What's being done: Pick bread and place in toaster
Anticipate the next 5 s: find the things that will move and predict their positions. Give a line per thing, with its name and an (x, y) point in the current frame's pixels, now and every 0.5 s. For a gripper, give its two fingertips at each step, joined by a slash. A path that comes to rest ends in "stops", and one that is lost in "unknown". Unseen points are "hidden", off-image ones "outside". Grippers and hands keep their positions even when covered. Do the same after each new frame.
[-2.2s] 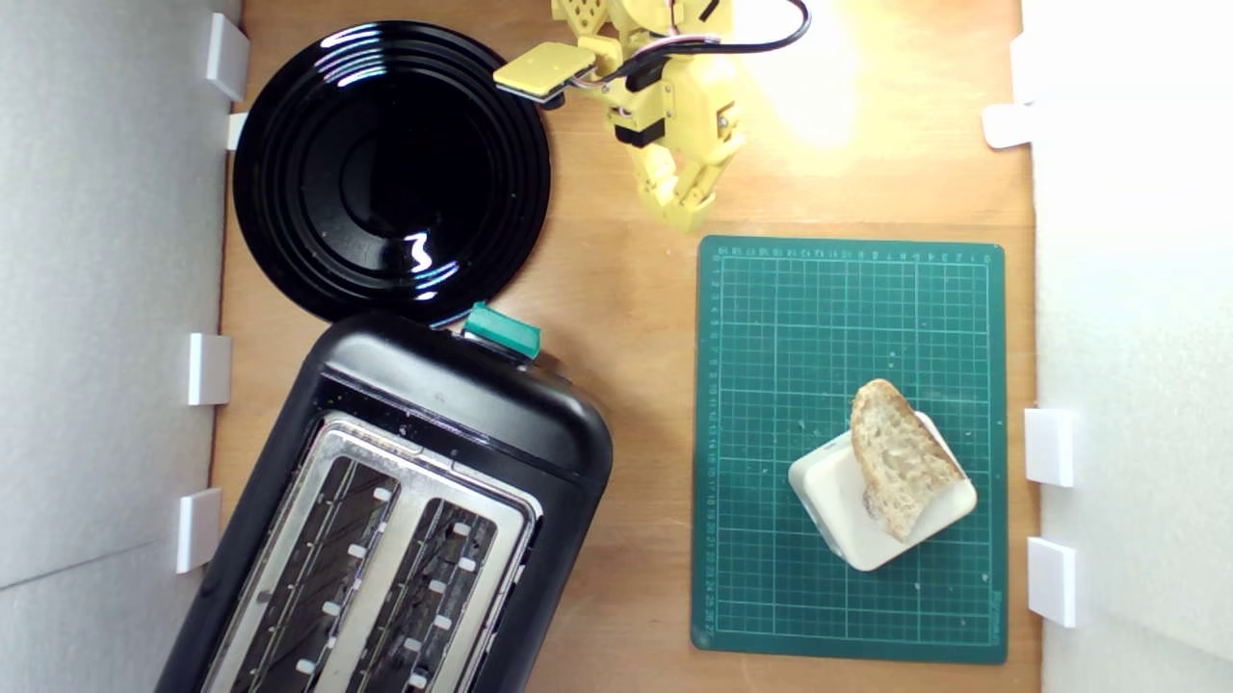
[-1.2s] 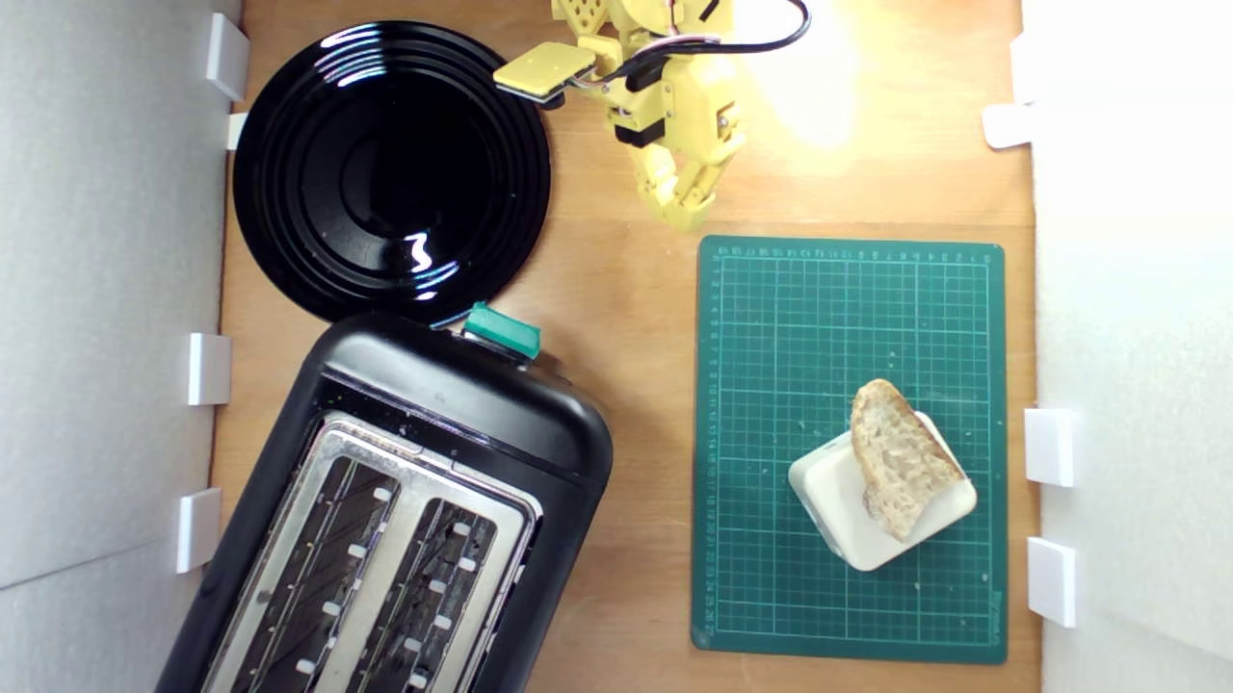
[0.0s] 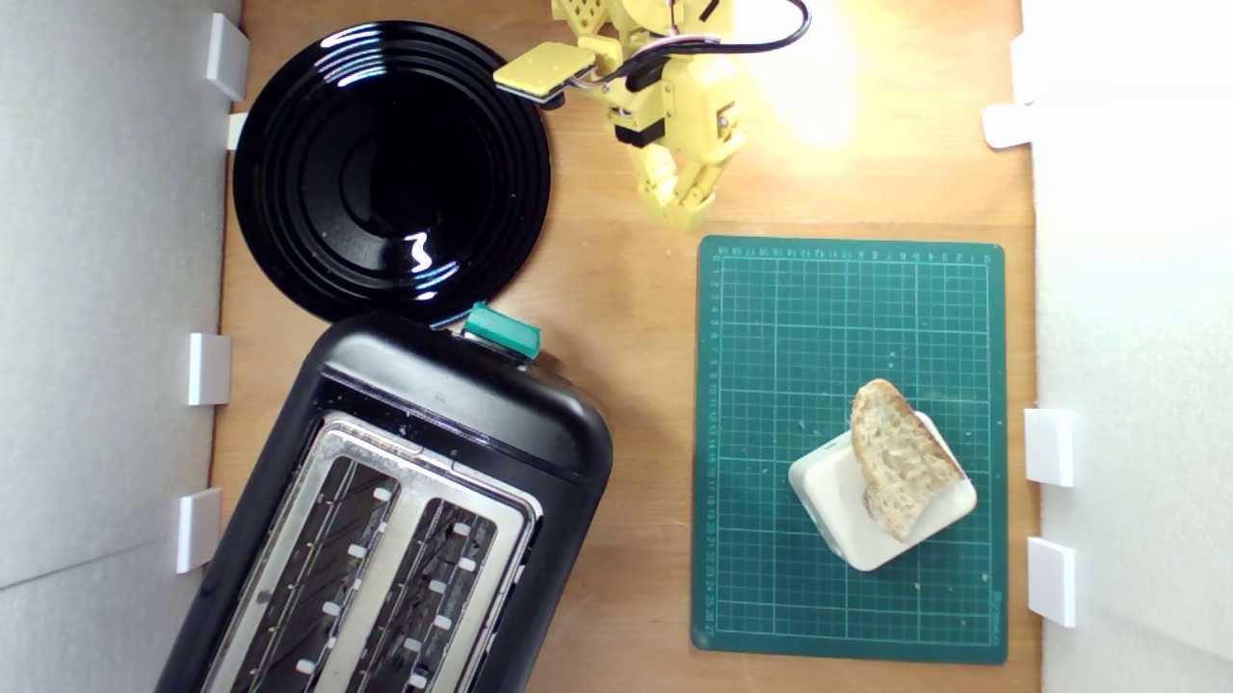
robot's right gripper: (678, 223)/(674, 220) (678, 223)/(674, 220) (700, 237)/(697, 235) (731, 286)/(729, 285) (746, 278)/(744, 277) (769, 257)/(767, 257) (802, 294)/(788, 295) (824, 312)/(787, 312) (850, 342)/(815, 342) (862, 361)/(821, 360) (875, 391)/(835, 391)

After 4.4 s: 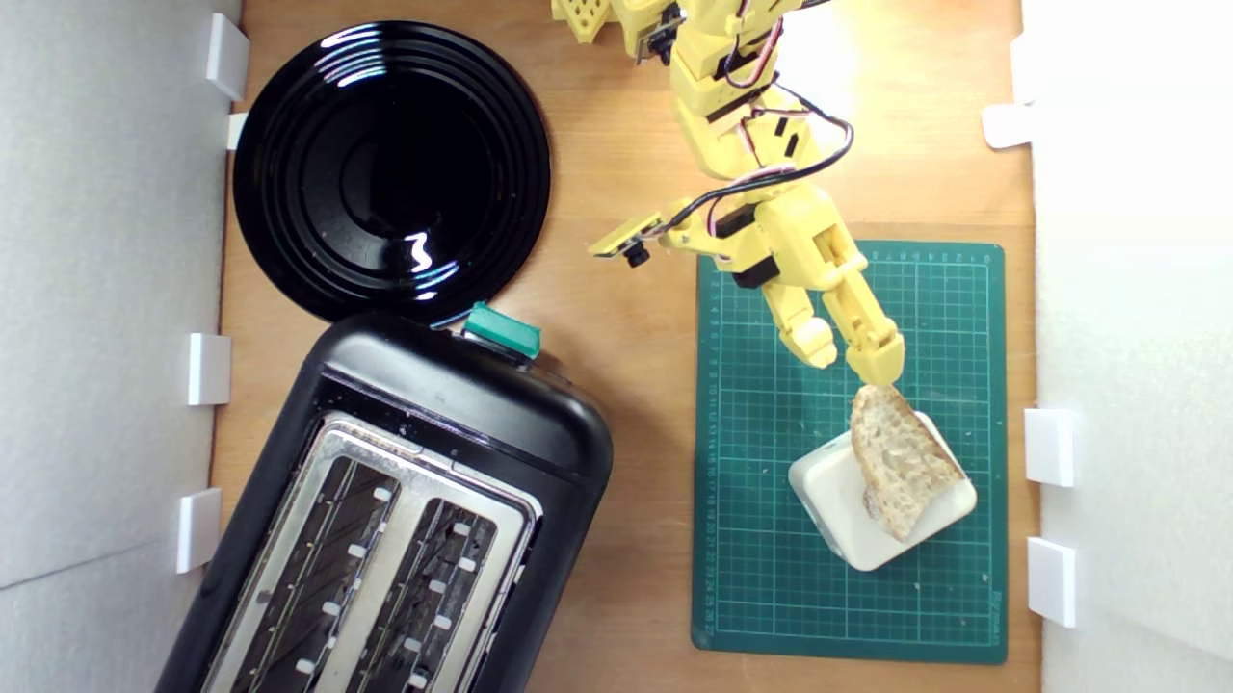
slice of bread: (902, 458) (902, 458) (902, 458) (902, 458) (902, 458) (904, 460) (908, 463) (909, 464) (940, 506) (949, 482) (880, 449)
robot's right gripper: (862, 356)/(822, 356) (869, 387)/(830, 386) (881, 400)/(839, 401) (883, 404)/(842, 406) (890, 410)/(849, 414) (876, 401)/(850, 405) (866, 394)/(850, 397) (863, 391)/(850, 393) (895, 414)/(881, 419) (908, 451)/(882, 449) (885, 408)/(842, 402)

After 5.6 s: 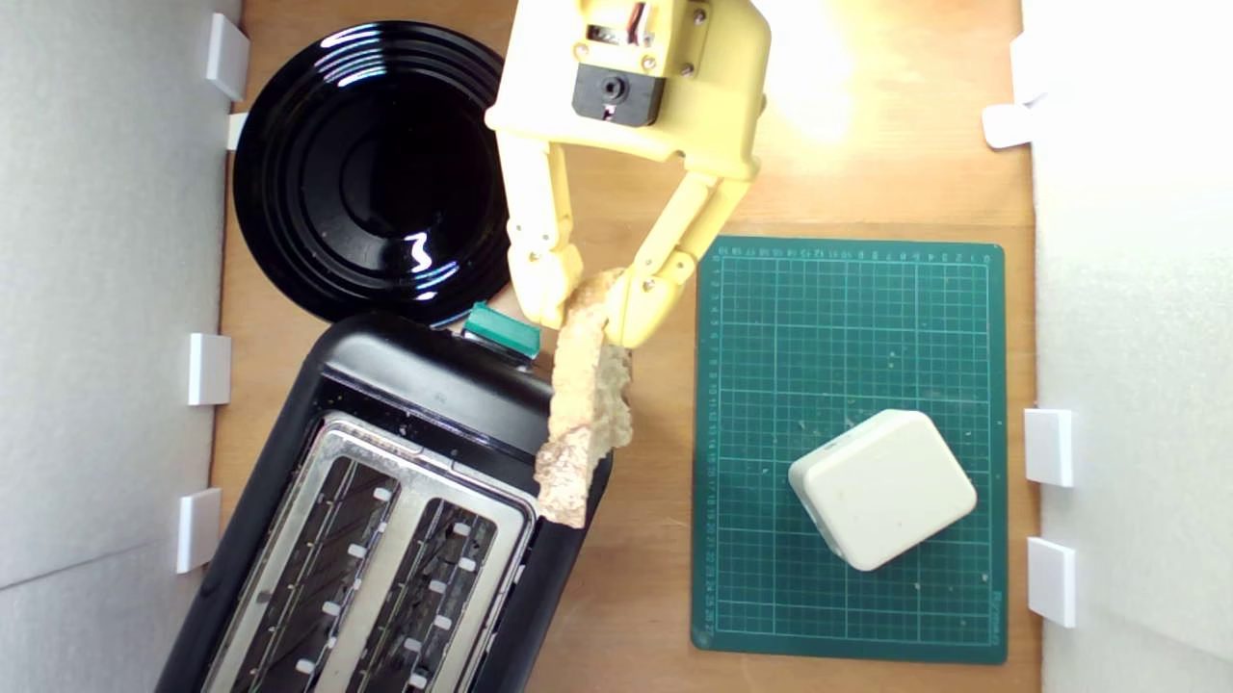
slice of bread: (588, 393) (466, 380) (359, 387) (296, 405) (290, 430) (287, 465) (278, 499) (301, 508) (320, 523) (324, 550) (338, 566)
robot's right gripper: (612, 337)/(572, 316) (497, 302)/(456, 276) (446, 306)/(398, 279) (350, 328)/(305, 297) (338, 375)/(299, 344) (345, 404)/(311, 373) (317, 448)/(281, 415) (331, 475)/(298, 443) (351, 497)/(320, 468) (361, 527)/(332, 501) (389, 557)/(320, 498)

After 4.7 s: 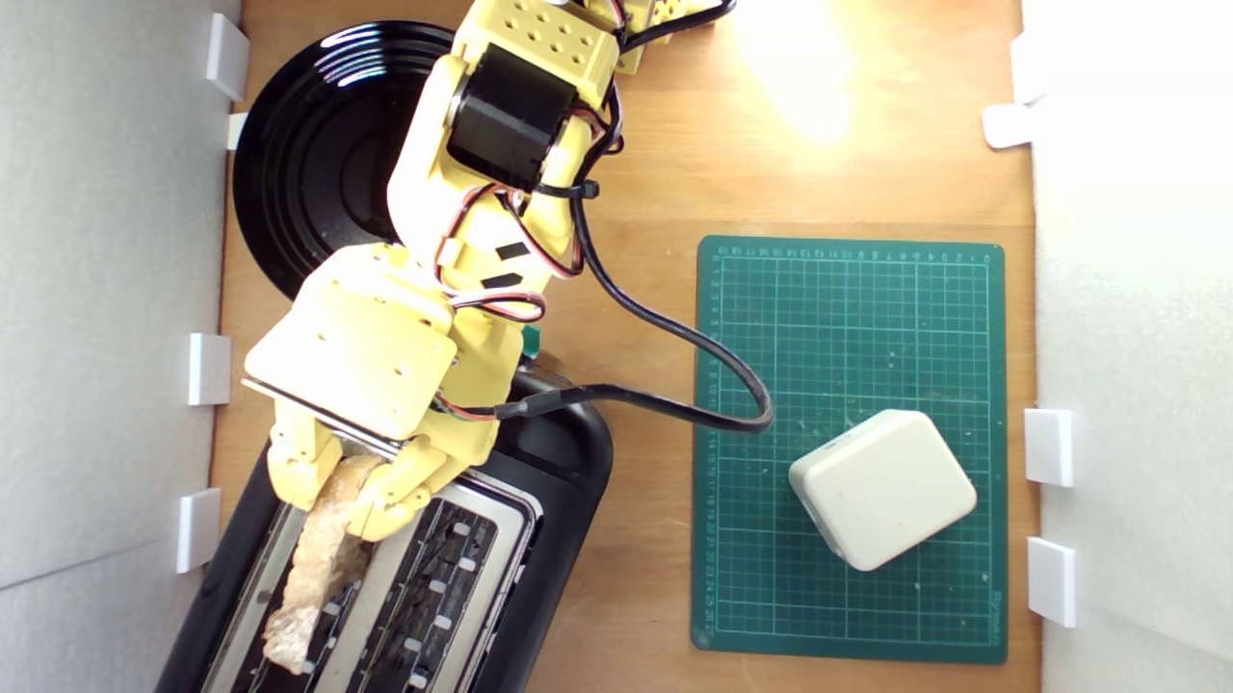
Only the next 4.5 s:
slice of bread: (326, 558) (347, 572) stops
robot's right gripper: (366, 532)/(333, 502) (405, 562)/(330, 500) (566, 468)/(483, 404) (737, 315)/(703, 273) (714, 263)/(680, 237) (685, 239)/(674, 231) (674, 234)/(666, 227) stops

